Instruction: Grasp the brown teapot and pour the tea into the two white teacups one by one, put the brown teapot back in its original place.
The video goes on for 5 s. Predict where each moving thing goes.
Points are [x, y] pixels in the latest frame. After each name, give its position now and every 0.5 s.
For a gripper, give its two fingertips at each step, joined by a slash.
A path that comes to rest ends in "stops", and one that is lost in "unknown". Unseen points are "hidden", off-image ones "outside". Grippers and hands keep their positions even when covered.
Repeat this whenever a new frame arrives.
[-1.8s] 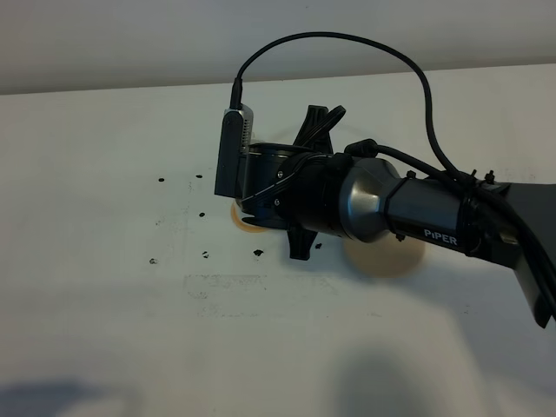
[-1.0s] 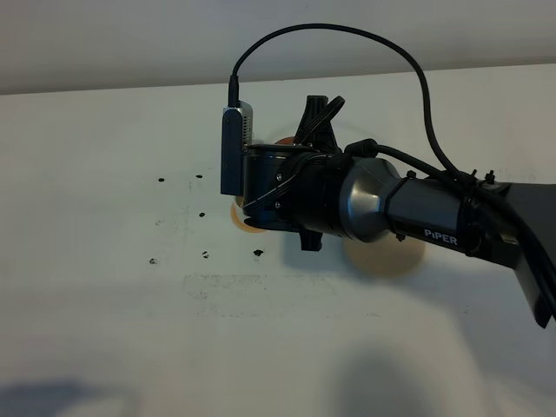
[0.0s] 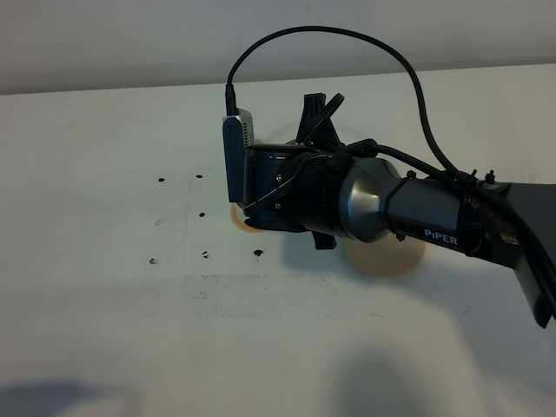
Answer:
brown teapot: [306, 173] [305, 170] [303, 166] [301, 161] [301, 160] [301, 156] [301, 154] [301, 155] [301, 158] [301, 160] [301, 168]
black robot gripper: [334, 176]/[331, 162] [334, 171]/[331, 157] [335, 165]/[330, 152] [335, 158]/[329, 145] [336, 155]/[329, 142] [336, 151]/[329, 138] [336, 147]/[329, 134] [336, 149]/[329, 136] [336, 153]/[329, 140] [333, 162]/[330, 149] [323, 182]/[328, 169]

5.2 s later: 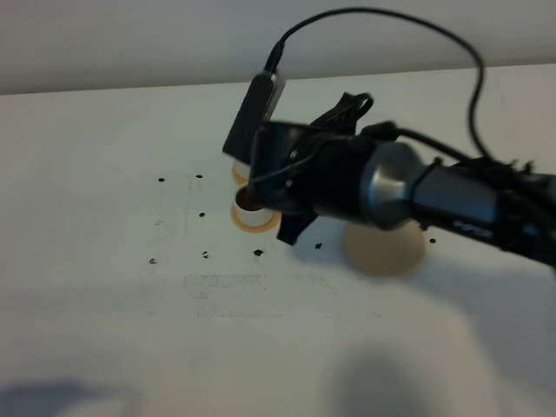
brown teapot: [301, 171] [309, 163] [311, 175] [314, 187] [320, 151] [334, 105] [313, 119] [301, 113] hidden hidden hidden
black robot gripper: [320, 189]/[328, 175] [329, 188]/[341, 178] [330, 202]/[342, 192] [331, 215]/[343, 207] [339, 179]/[351, 171] [357, 130]/[367, 121] [337, 140]/[345, 127] [325, 129]/[331, 116] [324, 135]/[327, 122] [325, 131]/[325, 118] [325, 127]/[323, 113]

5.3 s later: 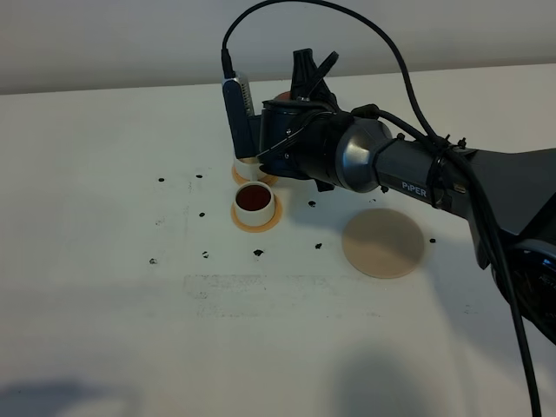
brown teapot: [295, 125] [294, 120] [292, 115] [291, 111] [289, 110] [290, 110] [291, 108] [292, 106] [295, 104] [294, 100] [293, 98]
black robot gripper: [326, 124]/[322, 111] [325, 117]/[320, 105] [324, 110]/[318, 98] [323, 104]/[316, 93] [322, 103]/[315, 92] [322, 103]/[315, 91] [323, 99]/[316, 88] [324, 96]/[316, 86] [326, 93]/[318, 83] [325, 88]/[316, 78] [323, 85]/[314, 76]

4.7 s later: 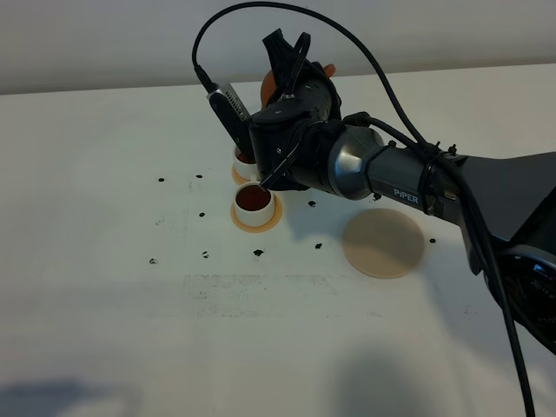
brown teapot: [294, 98] [293, 97] [293, 97] [293, 97] [292, 97] [291, 103] hidden hidden hidden [314, 131] [311, 149]
black robot gripper: [324, 85]/[315, 76] [322, 84]/[313, 76] [322, 83]/[313, 75] [322, 83]/[312, 74] [321, 82]/[312, 73] [322, 91]/[314, 81] [322, 121]/[319, 109] [322, 147]/[325, 135] [327, 152]/[334, 141] [332, 157]/[343, 148] [328, 175]/[340, 166]

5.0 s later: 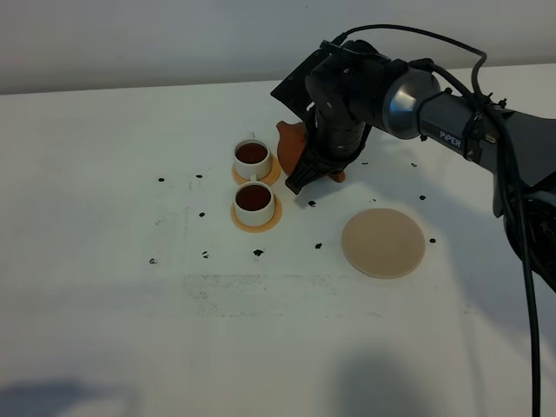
brown teapot: [311, 149] [332, 134] [368, 172] [386, 206] [390, 226] [389, 229] [386, 233] stops
black robot gripper: [328, 175]/[340, 166] [351, 162]/[362, 153] [383, 204]/[396, 197] [398, 241]/[412, 235] [402, 260]/[415, 254] [400, 264]/[414, 258] [388, 265]/[419, 255] outside outside outside outside

